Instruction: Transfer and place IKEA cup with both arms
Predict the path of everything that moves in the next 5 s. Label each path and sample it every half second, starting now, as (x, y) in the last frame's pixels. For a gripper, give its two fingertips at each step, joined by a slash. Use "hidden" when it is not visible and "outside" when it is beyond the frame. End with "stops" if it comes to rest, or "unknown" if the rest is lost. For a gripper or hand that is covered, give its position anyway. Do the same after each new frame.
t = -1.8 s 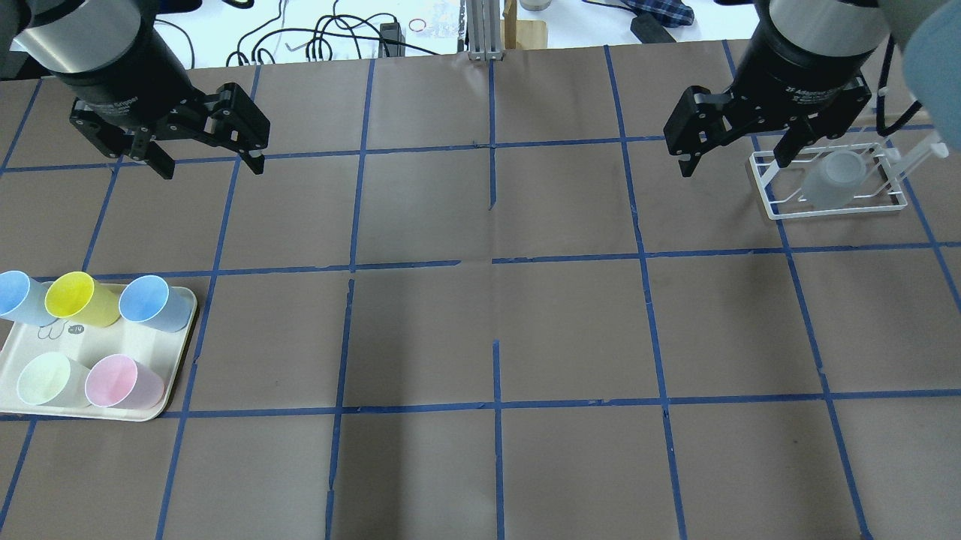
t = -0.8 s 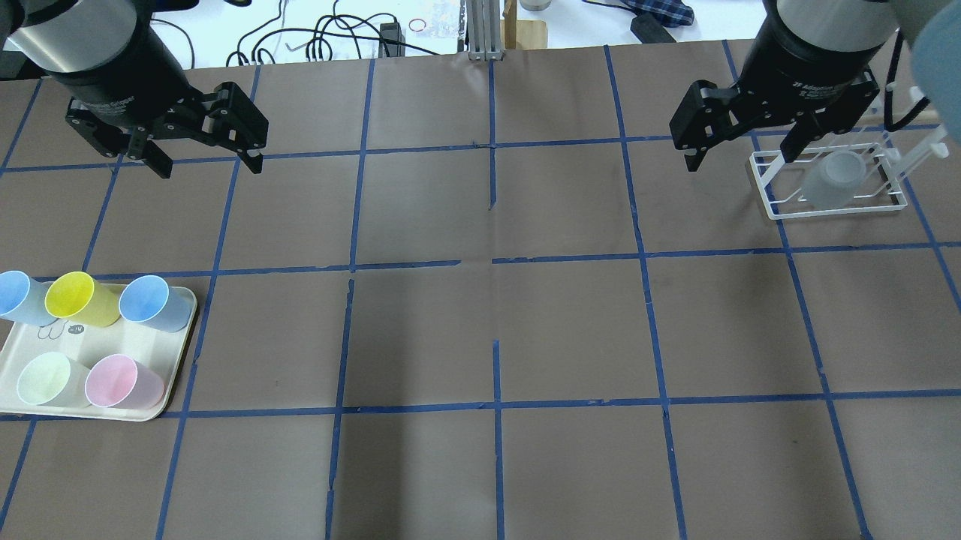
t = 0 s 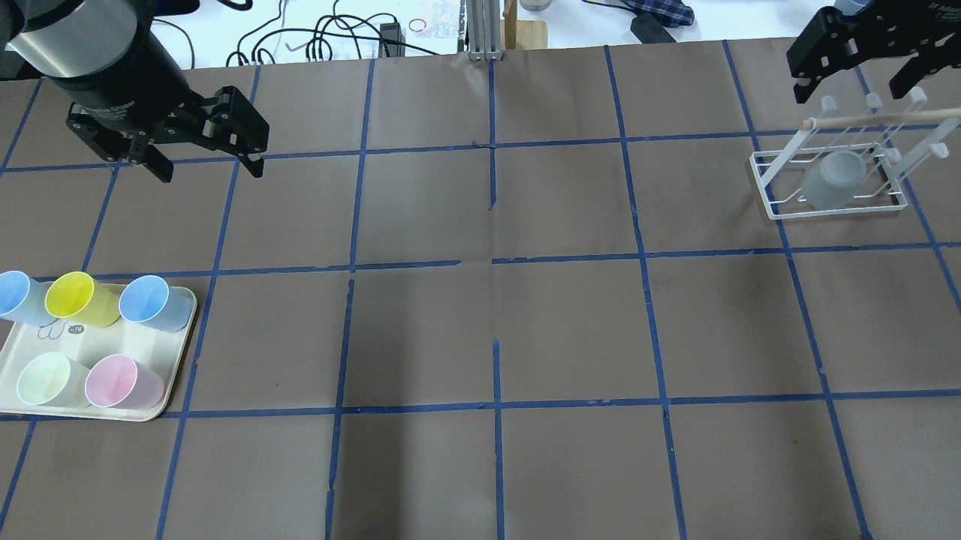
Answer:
pale grey-white cup: (835, 179) (835, 179) (835, 179) (836, 179) (838, 180) (833, 181) (834, 177) (855, 163) (881, 158) (849, 172) (775, 187)
robot's left gripper: (174, 177)/(257, 172) (173, 173)/(256, 168) (176, 174)/(258, 169) (177, 171)/(259, 165) (178, 172)/(260, 166) (178, 173)/(261, 166) (179, 175)/(261, 169) (178, 171)/(260, 165) (177, 171)/(260, 165) (177, 175)/(260, 169) (159, 198)/(241, 185)
robot's right gripper: (809, 93)/(894, 87) (810, 116)/(880, 106) (815, 155)/(882, 142) (813, 173)/(879, 160) (809, 174)/(874, 162) (807, 176)/(868, 164) (818, 171)/(863, 162) (839, 152)/(888, 142) (873, 145)/(931, 133) (836, 163)/(894, 155) (744, 176)/(800, 170)

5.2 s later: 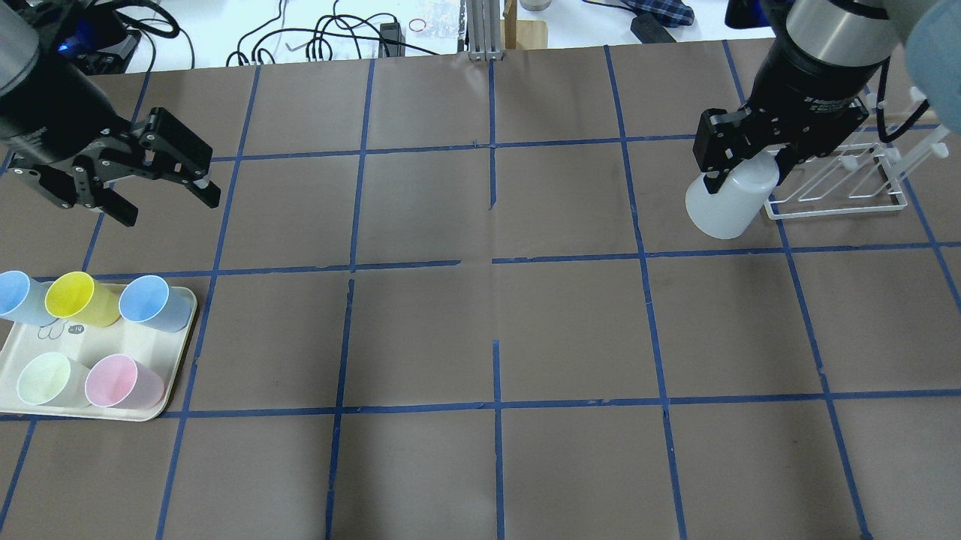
pale grey-white cup: (733, 193) (696, 193) (629, 156) (558, 115) (512, 92) (501, 98) (469, 118) stops
robot's left gripper: (139, 218)/(216, 201) (155, 252)/(208, 222) (272, 243)/(294, 193) (383, 223)/(386, 160) (435, 206)/(423, 137) (452, 180)/(427, 105) (485, 189)/(463, 112) (485, 190)/(462, 111) (475, 186)/(452, 111) (472, 174)/(458, 129) (470, 172)/(455, 125)
robot's right gripper: (713, 184)/(769, 177) (660, 177)/(711, 179) (604, 144)/(641, 174) (545, 79)/(566, 136) (522, 51)/(535, 119) (503, 64)/(518, 132) (477, 83)/(496, 149) stops

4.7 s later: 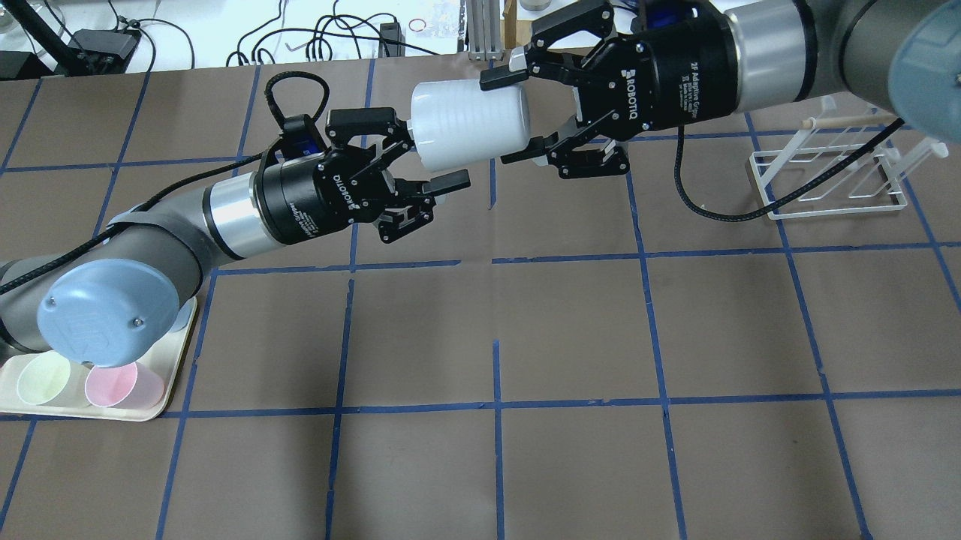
pale grey-white cup: (470, 123) (470, 124) (469, 123) (468, 121) (458, 136) (437, 176) (416, 216) (345, 255) (239, 268) (177, 262) hidden
robot's left gripper: (471, 174)/(457, 128) (471, 172)/(456, 125) (468, 151)/(466, 145) (467, 150)/(466, 146) (463, 161)/(462, 158) (427, 169)/(427, 166) (405, 234)/(405, 231) (328, 271)/(329, 269) (217, 267)/(220, 267) (150, 256)/(152, 256) (68, 266)/(71, 266)
robot's right gripper: (479, 86)/(498, 150) (479, 87)/(499, 152) (480, 90)/(499, 156) (485, 68)/(510, 160) (531, 49)/(561, 139) (615, 126)/(671, 176) (691, 191)/(773, 203) (684, 183)/(773, 186) (683, 172)/(773, 176) stops

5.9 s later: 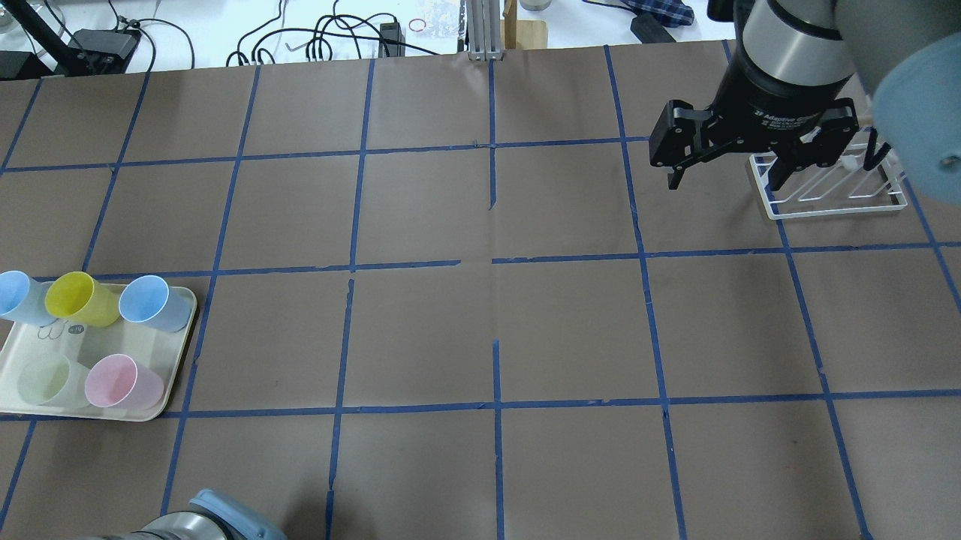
robot's left gripper: outside outside outside outside outside outside outside outside outside outside/(19, 235) (95, 210)/(170, 201)

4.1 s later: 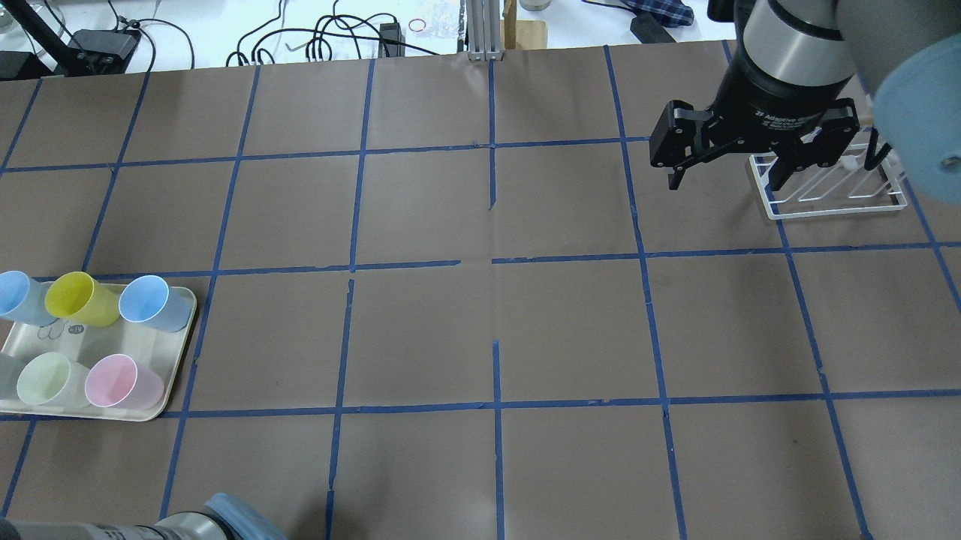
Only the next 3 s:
robot's left gripper: outside outside/(57, 220) (128, 211)/(205, 201) (189, 218)/(272, 208) (179, 221)/(265, 213) (170, 206)/(257, 198) (171, 202)/(257, 194)
robot's right gripper: (676, 180)/(768, 182) (676, 180)/(768, 182) (676, 180)/(768, 181) (676, 180)/(768, 181) (676, 180)/(768, 181) (671, 180)/(761, 183) (652, 177)/(739, 185)

